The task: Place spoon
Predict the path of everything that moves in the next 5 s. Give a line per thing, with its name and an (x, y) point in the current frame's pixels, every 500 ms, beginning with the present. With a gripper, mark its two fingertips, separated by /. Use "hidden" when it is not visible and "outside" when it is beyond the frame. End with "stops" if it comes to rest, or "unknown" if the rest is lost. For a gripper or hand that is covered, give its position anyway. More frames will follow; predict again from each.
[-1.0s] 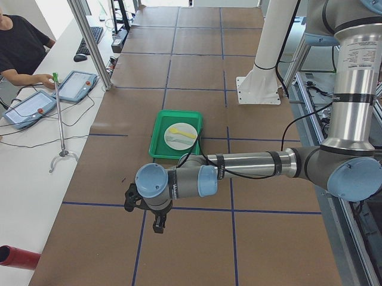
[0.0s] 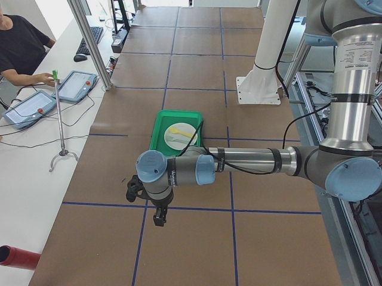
yellow plastic spoon: (181, 132) (181, 132) (181, 132) (181, 132) (181, 132) (181, 132) (181, 132) (181, 130) (180, 127) (179, 124) (179, 121)
robot's left gripper: (173, 227)/(178, 204) (178, 221)/(184, 198) (170, 174)/(176, 156) (166, 138)/(171, 125) (172, 135)/(176, 125) (176, 136)/(180, 128) (179, 136)/(182, 129) (180, 135)/(182, 131) (180, 131)/(180, 129) (173, 118)/(174, 116) (174, 116)/(175, 114)

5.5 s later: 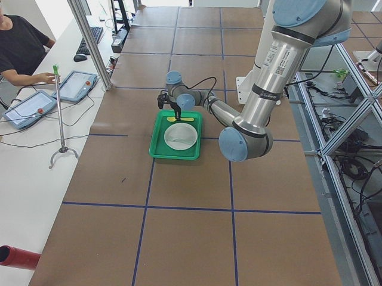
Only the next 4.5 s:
robot's left gripper: (179, 121)/(179, 119) (178, 122)/(178, 118) (164, 119)/(164, 108) (142, 126)/(145, 110) (134, 180)/(142, 162) (135, 209)/(144, 187) (147, 200)/(153, 178) (157, 201)/(162, 179) (167, 205)/(171, 182) (162, 203)/(167, 180)

